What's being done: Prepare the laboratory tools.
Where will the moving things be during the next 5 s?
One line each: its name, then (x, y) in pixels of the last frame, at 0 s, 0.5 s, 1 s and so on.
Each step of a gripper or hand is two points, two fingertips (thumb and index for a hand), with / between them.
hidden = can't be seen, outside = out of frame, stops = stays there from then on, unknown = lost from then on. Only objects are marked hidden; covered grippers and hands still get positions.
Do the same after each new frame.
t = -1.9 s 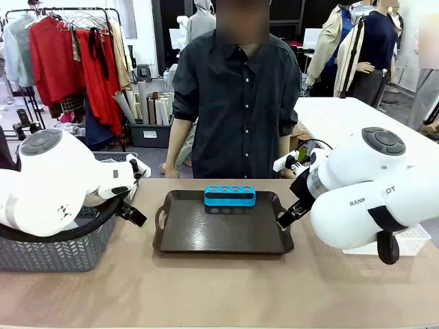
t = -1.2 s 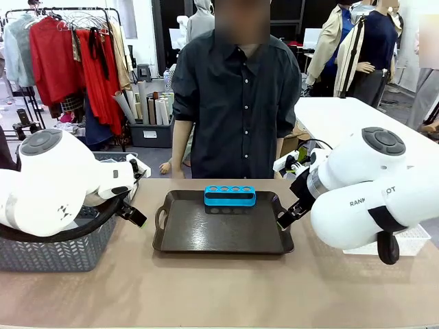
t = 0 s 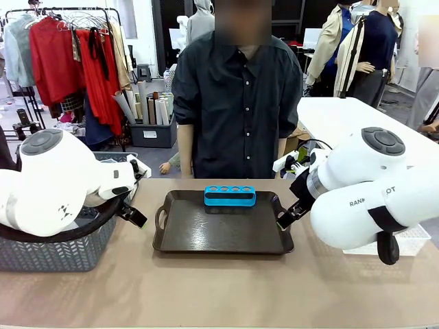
yellow test tube with blue cap: hidden hidden hidden (344, 205) (344, 205) (344, 205) (344, 205) (344, 205) (344, 205) (346, 204) (352, 184)
hand on the right: outside outside outside outside outside outside (281, 188)/(286, 195) (305, 196)/(314, 200) (330, 204)/(342, 206) (346, 206)/(362, 208) (351, 185)/(366, 184)
robot's left gripper: (143, 226)/(122, 212) (154, 234)/(134, 220) (152, 206)/(136, 190) (152, 173)/(137, 161) (152, 147)/(137, 136) (154, 137)/(139, 127) (154, 138)/(139, 127) (154, 138)/(139, 127) (140, 144)/(125, 135) (97, 144)/(79, 139) (78, 158)/(53, 155)
robot's right gripper: (301, 210)/(279, 226) (287, 219)/(267, 236) (288, 196)/(270, 212) (296, 157)/(280, 168) (303, 139)/(288, 148) (311, 126)/(296, 134) stops

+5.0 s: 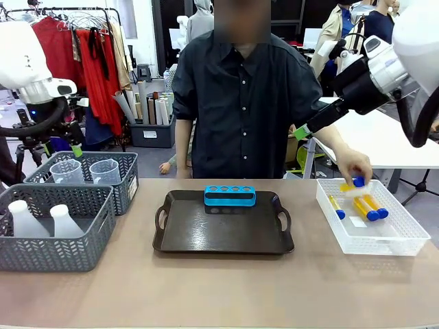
clear plastic measuring cup: (69, 178) (69, 178) (69, 178) (69, 179) (69, 179) (68, 178) (68, 177) (67, 169) (62, 142) (69, 106) (98, 92)
yellow test tube with blue cap: (352, 184) (299, 133) (254, 85) (238, 37) (235, 14) (236, 53) (237, 91) (244, 144) (247, 179) (247, 188) (247, 188)
hand on the left: (190, 186)/(185, 195) (187, 186)/(182, 195) (185, 186)/(180, 195) (187, 187)/(182, 195) (188, 187)/(183, 195) (188, 187)/(183, 195) (188, 187)/(183, 195) (187, 187)/(182, 195) (188, 186)/(184, 194) (198, 183)/(193, 192) (209, 181)/(204, 190)
hand on the right: (351, 185)/(366, 184) (298, 132)/(306, 124) (253, 79)/(255, 66) outside outside outside (237, 98)/(237, 88) (244, 136)/(245, 130) (244, 164)/(248, 169) (247, 170)/(260, 177) (282, 179)/(288, 187)
robot's left gripper: (78, 158)/(53, 155) (81, 159)/(56, 157) (78, 166)/(52, 162) (75, 175)/(47, 173) (75, 182)/(47, 181) (73, 189)/(51, 188) (65, 188)/(56, 188) (62, 181)/(57, 181) (55, 153)/(50, 153) (58, 115)/(54, 114) (82, 101)/(79, 100)

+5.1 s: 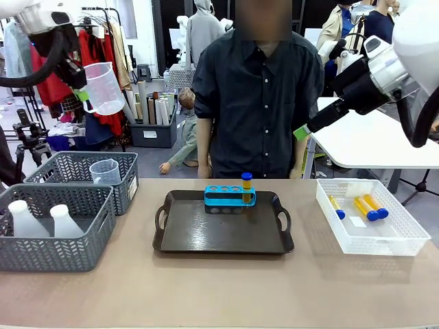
clear plastic measuring cup: (104, 89) (140, 101) (173, 116) (188, 124) (193, 133) (213, 156) (235, 180) (254, 199) (252, 212) (251, 215) (249, 218)
yellow test tube with blue cap: (336, 207) (336, 207) (336, 207) (336, 207) (338, 206) (334, 185) (317, 138) (260, 80) (234, 32) (233, 19) (232, 7)
hand on the left: (211, 181)/(206, 190) (209, 183)/(205, 192) (203, 182)/(198, 191) (199, 179)/(194, 188) (197, 178)/(192, 187) (196, 180)/(192, 189) (195, 182)/(191, 191) (195, 182)/(190, 191) stops
hand on the right: (289, 181)/(294, 189) (285, 182)/(290, 190) (297, 165)/(305, 174) (320, 171)/(334, 182) (332, 201)/(347, 209) (331, 187)/(344, 186) (320, 139)/(327, 130) (253, 80)/(262, 62) (226, 29)/(233, 5) outside outside
robot's left gripper: (86, 100)/(83, 99) (120, 108)/(118, 106) (156, 125)/(155, 123) (169, 132)/(168, 130) (167, 140)/(167, 137) (194, 163)/(194, 160) (215, 182)/(215, 179) (236, 199)/(236, 196) (234, 212)/(235, 209) (231, 217)/(232, 214) (228, 218)/(230, 211)

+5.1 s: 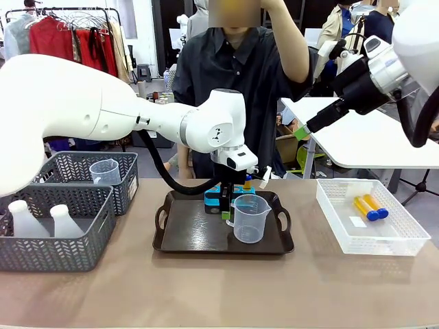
yellow test tube with blue cap: (232, 4) (232, 5) (236, 46) (237, 111) (235, 167) (236, 186) stops
hand on the left: (192, 184)/(187, 193) (192, 184)/(187, 193) (193, 184)/(188, 192) (195, 182)/(190, 190) (197, 180)/(193, 188) (201, 177)/(196, 185) (205, 177)/(201, 185) (210, 181)/(205, 189) (209, 182)/(204, 190) (204, 180)/(199, 188) (204, 178)/(199, 185)
hand on the right: outside outside (231, 52)/(238, 40) (233, 109)/(237, 92) (233, 161)/(235, 154) (236, 169)/(240, 181) (258, 161)/(268, 172) (287, 180)/(293, 187) (285, 176)/(292, 183) (292, 167)/(304, 173) (349, 198)/(365, 201)
robot's left gripper: (227, 219)/(230, 209) (221, 212)/(226, 196) (219, 207)/(223, 191) (219, 209)/(223, 193) (194, 191)/(197, 176) (160, 172)/(152, 158) (131, 171)/(108, 160) (108, 188)/(77, 181) (109, 191)/(77, 184) (100, 193)/(68, 186) (77, 207)/(42, 202)

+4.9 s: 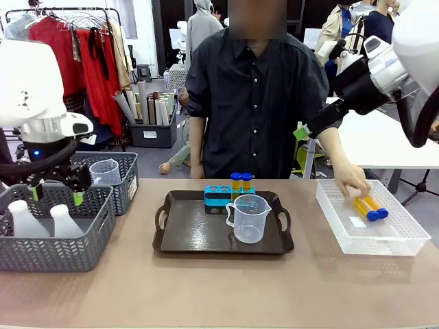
white plastic conical flask: (67, 228) (67, 228) (67, 228) (69, 229) (69, 225) (57, 172) (95, 147) (132, 121) (165, 114) (178, 136) (184, 163)
yellow test tube with blue cap: (366, 209) (363, 208) (355, 192) (303, 139) (239, 73) (233, 45) hidden hidden hidden (228, 20) (224, 91)
hand on the left: (204, 178)/(199, 186) (204, 175)/(200, 181) (197, 180)/(192, 188) (191, 185)/(186, 193) stops
hand on the right: (347, 196)/(363, 197) (355, 206)/(373, 215) (351, 193)/(364, 191) (300, 132)/(301, 121) (236, 67)/(238, 51) (226, 36)/(235, 22) outside outside outside outside (218, 82)/(217, 69)
robot's left gripper: (78, 204)/(42, 199) (82, 213)/(48, 209) (80, 219)/(46, 217) (73, 222)/(56, 221) (72, 218)/(57, 217) (60, 164)/(43, 162) (81, 109)/(65, 105) (135, 94)/(122, 89) (164, 103)/(153, 97) (178, 126)/(169, 119) (184, 156)/(176, 150)

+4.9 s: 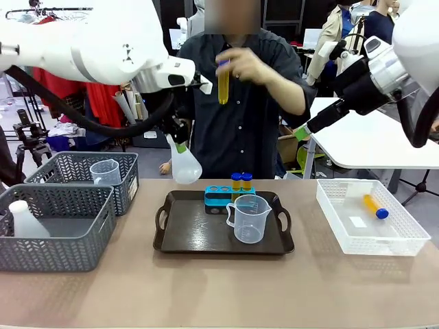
white plastic conical flask: (184, 161) (183, 170) (183, 179) (178, 179) (179, 180) (179, 180) (186, 183) (194, 189) (203, 202) (202, 209) (201, 211)
yellow test tube with blue cap: (224, 82) (224, 128) (225, 175) (225, 188) stops
yellow test tube with blue cap: (375, 206) (375, 206) (375, 206) (375, 206) (375, 206) (375, 206) (375, 206) (375, 206) (375, 207) (366, 200) (323, 152)
hand on the left: (189, 187)/(184, 195) (189, 186)/(184, 194) (189, 185)/(184, 193) (194, 182)/(189, 191) (208, 176)/(204, 184) (209, 182)/(204, 190) (204, 181)/(199, 189) (200, 181)/(195, 189) (198, 178)/(193, 187) (200, 177)/(195, 186) (197, 180)/(192, 188)
hand on the right: (217, 73)/(217, 58) (219, 117)/(219, 113) (220, 162)/(222, 167) (223, 171)/(228, 180) (286, 178)/(294, 184) (289, 183)/(294, 191) (313, 175)/(322, 179) (343, 179)/(358, 180) (362, 203)/(383, 209) (359, 199)/(377, 204) (317, 151)/(332, 147)
robot's left gripper: (183, 151)/(175, 145) (187, 173)/(180, 167) (184, 173)/(177, 168) (176, 168)/(169, 164) (177, 169)/(170, 164) (177, 169)/(170, 164) (184, 170)/(177, 164) (194, 179)/(189, 172) (206, 193)/(201, 186) (204, 202)/(200, 195) (204, 205)/(198, 196)

